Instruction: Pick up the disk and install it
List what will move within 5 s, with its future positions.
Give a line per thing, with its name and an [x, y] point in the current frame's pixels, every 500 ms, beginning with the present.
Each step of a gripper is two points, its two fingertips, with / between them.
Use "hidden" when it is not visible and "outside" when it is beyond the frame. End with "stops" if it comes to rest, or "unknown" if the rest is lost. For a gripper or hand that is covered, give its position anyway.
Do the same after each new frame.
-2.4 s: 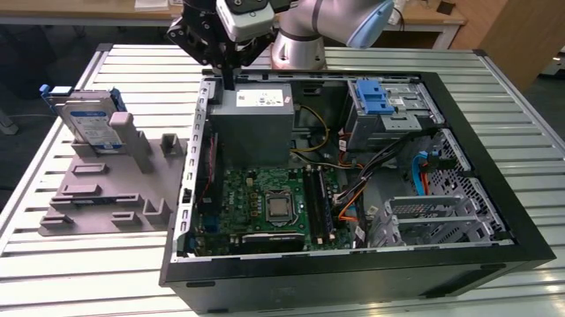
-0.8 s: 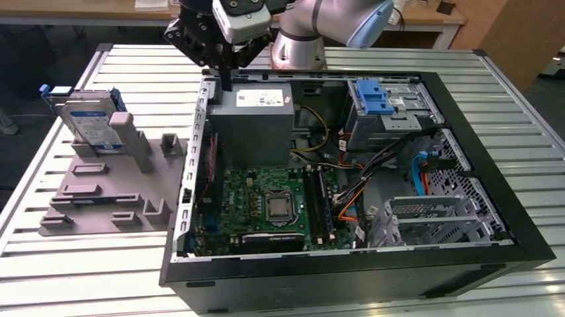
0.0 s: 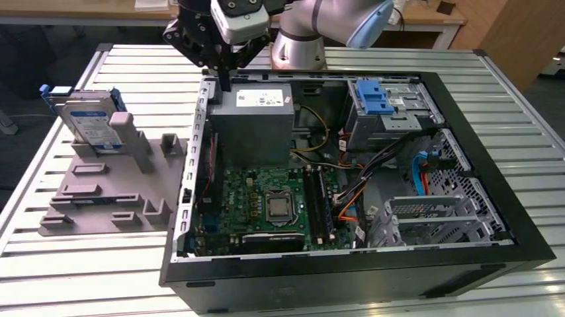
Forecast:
gripper: [228, 89]/[227, 89] [227, 89]/[227, 89] [226, 89]/[226, 89] [225, 89]/[225, 89] [224, 89]/[224, 89] [224, 89]/[223, 89] [221, 89]/[220, 89] [218, 89]/[217, 89] [215, 90]/[215, 89] [212, 90]/[212, 90] [209, 90]/[209, 90]

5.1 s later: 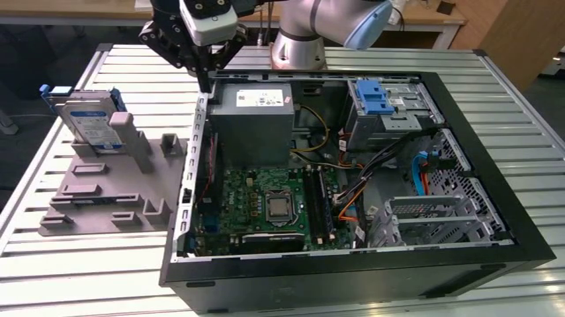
gripper: [209, 90]/[208, 90] [205, 90]/[204, 90] [202, 90]/[202, 90] [200, 90]/[199, 90] [197, 90]/[197, 90] [195, 90]/[195, 90] [192, 91]/[192, 91] [190, 91]/[189, 91] [187, 91]/[187, 91] [185, 91]/[184, 91] [182, 91]/[181, 91]

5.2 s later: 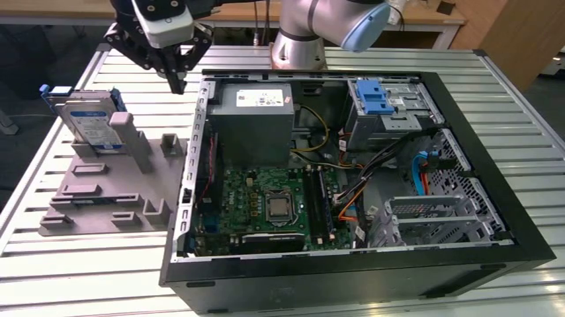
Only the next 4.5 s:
gripper: [180, 91]/[180, 91] [178, 91]/[177, 91] [175, 91]/[174, 91] [172, 91]/[172, 91] [169, 92]/[169, 92] [166, 92]/[166, 92] [164, 92]/[163, 92] [161, 92]/[161, 92] [158, 92]/[158, 92] [156, 93]/[155, 93]

